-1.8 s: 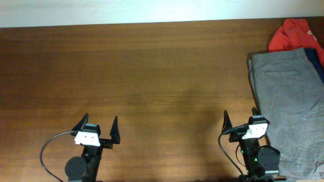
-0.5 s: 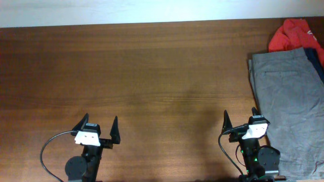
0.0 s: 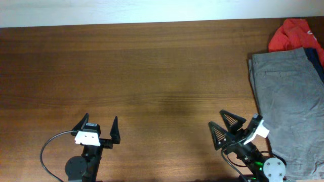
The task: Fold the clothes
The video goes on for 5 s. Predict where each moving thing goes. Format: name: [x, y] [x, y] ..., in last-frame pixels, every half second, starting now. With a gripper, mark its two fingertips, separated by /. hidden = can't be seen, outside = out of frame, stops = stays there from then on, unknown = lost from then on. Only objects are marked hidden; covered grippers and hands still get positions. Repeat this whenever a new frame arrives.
gray shorts: [294, 112] [294, 112] [294, 112] [294, 112] [295, 112] [297, 113] [257, 107] [179, 101] [164, 105] [164, 105] [167, 101]
robot's right gripper: [212, 121]/[224, 110] [243, 41]/[272, 46] [240, 71]/[262, 65] [246, 73]/[263, 69] [258, 73]/[258, 73] [277, 55]/[277, 55] [228, 39]/[229, 39] [108, 91]/[118, 86] [207, 79]/[233, 84] [208, 110]/[230, 117] [215, 105]/[216, 106]

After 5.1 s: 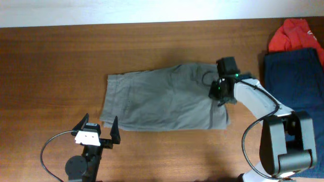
gray shorts: [168, 99] [175, 96] [175, 96] [175, 96] [160, 95] [142, 94] [124, 93] [133, 92] [139, 92] stops
robot's left gripper: [86, 114]/[113, 116] [86, 114]/[113, 116] [107, 111]/[132, 125] [83, 83]/[111, 82] [98, 103]/[115, 96] [118, 105]/[119, 105] [74, 85]/[74, 85] [126, 73]/[127, 73] [132, 86]/[149, 87] [156, 100]/[156, 100] [159, 100]/[160, 100]
robot's right gripper: [219, 94]/[220, 95] [235, 63]/[260, 71] [272, 73]/[296, 87] stops

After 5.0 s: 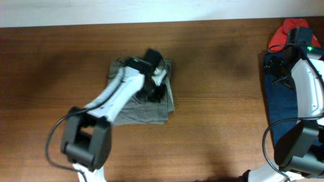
gray shorts: [140, 92] [140, 92] [125, 87] [68, 69] [75, 52] [47, 63] [52, 66] [58, 55] [59, 50] stops
robot's left gripper: [159, 100]/[160, 100] [91, 94]/[106, 84] [119, 92]/[119, 91] [33, 98]/[33, 94] [72, 69]/[72, 69] [39, 83]/[39, 83] [49, 83]/[49, 83] [58, 70]/[58, 70] [55, 66]/[56, 66] [56, 66]/[63, 55] [48, 65]/[48, 65]

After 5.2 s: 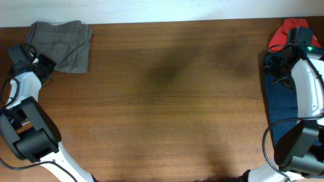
robot's left gripper: [46, 65]/[46, 65] [47, 74]/[47, 74] [48, 66]/[48, 66] [20, 59]/[39, 41] [55, 97]/[76, 80] [65, 128]/[88, 112] [97, 109]/[124, 115] [83, 109]/[114, 113] [83, 114]/[112, 116] stops
robot's right gripper: [272, 73]/[296, 87] [272, 73]/[296, 87] [272, 73]/[296, 87] [272, 73]/[296, 87] [272, 73]/[296, 87] [272, 73]/[296, 87] [272, 73]/[296, 87] [272, 73]/[296, 87] [272, 73]/[296, 87] [272, 73]/[296, 87] [291, 57]/[320, 77]

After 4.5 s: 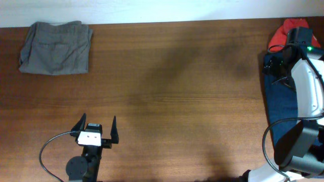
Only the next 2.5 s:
robot's right gripper: [272, 73]/[296, 87] [292, 57]/[322, 78] [298, 115]/outside [236, 107]/[262, 109] [230, 109]/[255, 110] [227, 110]/[254, 109]

